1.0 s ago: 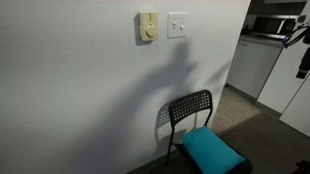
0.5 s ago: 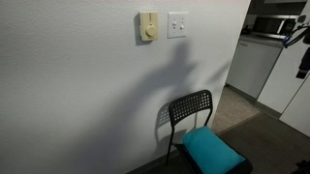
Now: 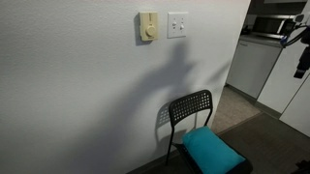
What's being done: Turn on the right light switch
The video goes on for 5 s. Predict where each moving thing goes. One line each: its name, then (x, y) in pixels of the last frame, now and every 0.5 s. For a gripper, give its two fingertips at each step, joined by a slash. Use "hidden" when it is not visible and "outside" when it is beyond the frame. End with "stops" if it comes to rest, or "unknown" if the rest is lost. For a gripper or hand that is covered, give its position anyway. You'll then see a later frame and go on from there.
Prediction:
gripper: (303, 68)/(299, 77) (282, 60)/(282, 72) (259, 49)/(266, 62) (255, 49)/(263, 61) (237, 43)/(250, 56) (220, 44)/(236, 57) (217, 44)/(233, 57) (203, 42)/(216, 55) (193, 39)/(204, 50) (186, 36)/(196, 48) (184, 35)/(193, 47)

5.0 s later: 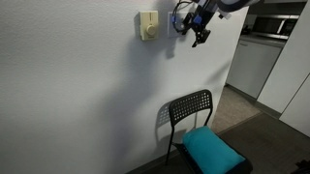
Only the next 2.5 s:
gripper: (184, 35)/(193, 47) (184, 34)/(193, 45) (185, 30)/(194, 42) (185, 26)/(195, 38) (186, 26)/(195, 38) (195, 15)/(207, 27)

